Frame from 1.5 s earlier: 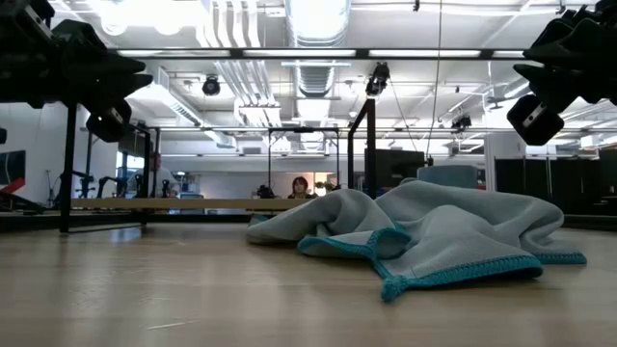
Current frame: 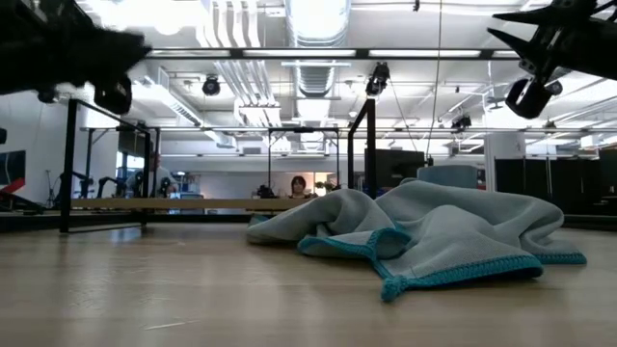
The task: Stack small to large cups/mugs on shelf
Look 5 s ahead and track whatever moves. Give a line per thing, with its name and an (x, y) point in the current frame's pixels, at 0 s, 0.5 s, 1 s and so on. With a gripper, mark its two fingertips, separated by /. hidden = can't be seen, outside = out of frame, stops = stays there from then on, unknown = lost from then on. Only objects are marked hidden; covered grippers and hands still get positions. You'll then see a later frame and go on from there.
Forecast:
robot's left gripper: (148, 49)/(143, 41) (157, 10)/(153, 3) outside outside outside outside outside outside outside stops
robot's right gripper: (490, 20)/(486, 29) outside outside outside outside outside outside outside outside outside outside

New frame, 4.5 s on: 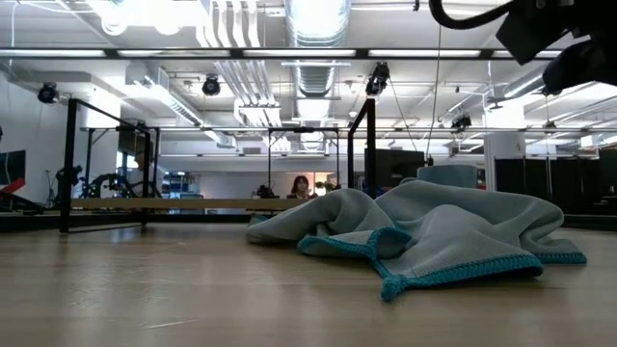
clear glass mug: hidden hidden hidden hidden (569, 75) (378, 33) (323, 19) (313, 34) (311, 71) (311, 105) (311, 133)
robot's right gripper: outside outside outside outside (559, 67)/(559, 67) (379, 39)/(379, 39) (335, 28)/(335, 28) (328, 47)/(328, 47) (331, 83)/(331, 83) (321, 118)/(321, 118) (322, 139)/(322, 139)

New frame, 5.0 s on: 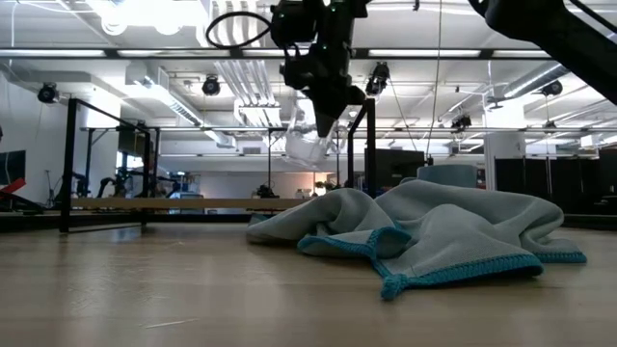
clear glass mug: (311, 133) (321, 154) (324, 160) (322, 161) (320, 163) (311, 162) (304, 160) (293, 158) (269, 160) (269, 161) (289, 166)
robot's right gripper: (322, 139)/(322, 139) (336, 156)/(336, 156) (336, 156)/(336, 156) (333, 156)/(334, 157) (331, 156)/(332, 157) (320, 155)/(321, 155) (316, 155)/(317, 155) (308, 153)/(308, 154) (277, 144)/(278, 145) (278, 142)/(279, 142) (299, 148)/(299, 148)

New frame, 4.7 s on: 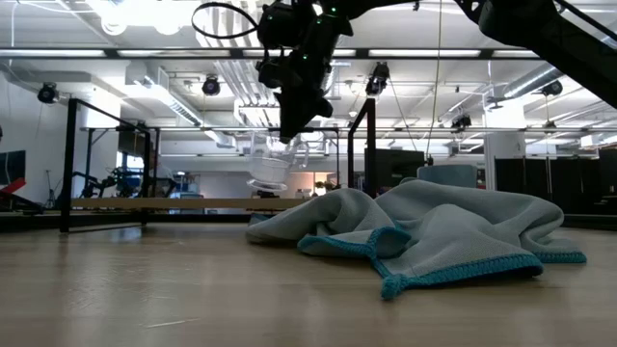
clear glass mug: (272, 162) (301, 169) (313, 169) stops
robot's left gripper: outside outside outside outside outside outside outside outside (181, 0)/outside (78, 11)/outside outside
robot's right gripper: (282, 143)/(283, 143) (309, 150)/(309, 150) (320, 151)/(320, 151) (320, 151)/(320, 151) (320, 150)/(320, 150) (320, 146)/(320, 146) (325, 107)/(326, 108) (318, 73)/(319, 74) (344, 42)/(344, 44) (355, 10)/(355, 12) (366, 19)/(366, 22)

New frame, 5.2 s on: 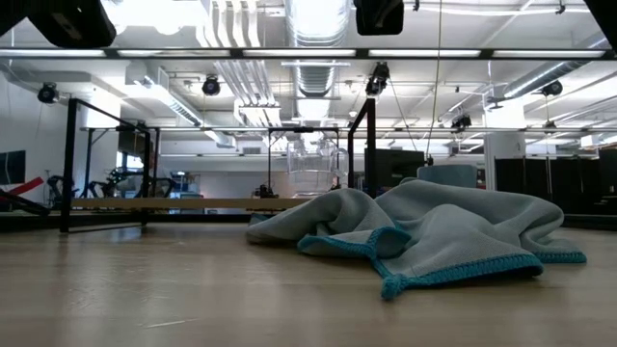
light blue mug: (446, 196) (446, 196) (446, 196) (446, 196) (446, 196) (450, 195) (455, 175) (431, 106) (365, 50) (308, 52) (289, 75)
robot's left gripper: outside outside outside outside (0, 17)/outside (1, 19)/outside (1, 19)/outside (1, 19)/outside (9, 21)/outside (38, 35)/(24, 21) (74, 43)/(66, 34)
robot's right gripper: (370, 26)/(370, 28) (398, 40)/(399, 41) (455, 97)/(456, 98) (458, 144)/(461, 147) (443, 179)/(447, 180) (445, 186)/(446, 186) (456, 167)/(456, 168) (426, 90)/(426, 90) (357, 14)/(357, 15) (307, 29)/(307, 30) (276, 44)/(276, 44)

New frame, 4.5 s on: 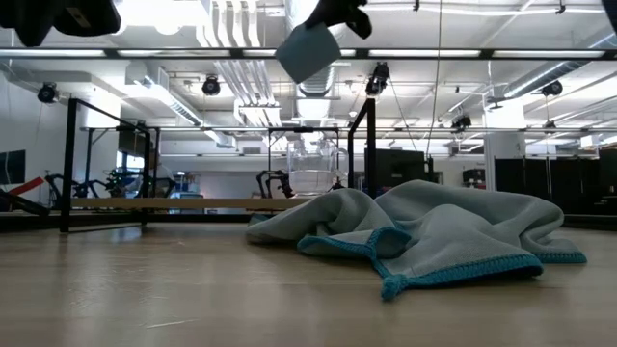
light blue mug: (308, 52) (289, 75) (270, 98) (252, 121) (248, 125) (244, 126) (247, 131) (255, 146) (245, 134) (246, 134) (261, 158)
robot's left gripper: (38, 35)/(24, 21) (74, 43)/(66, 34) (74, 56)/(68, 50) (93, 56)/(93, 52) (110, 56)/(112, 53) (112, 57)/(113, 54) (112, 59)/(113, 56) (115, 62)/(116, 59) (118, 62)/(119, 59) (123, 60)/(124, 56) (127, 58)/(129, 54)
robot's right gripper: (307, 29)/(307, 30) (276, 44)/(276, 44) (260, 70)/(260, 71) (249, 97)/(249, 97) (244, 106)/(245, 106) (243, 105)/(243, 105) (248, 113)/(248, 113) (257, 129)/(257, 130) (240, 110)/(241, 110) (242, 111)/(242, 111) (258, 138)/(258, 138)

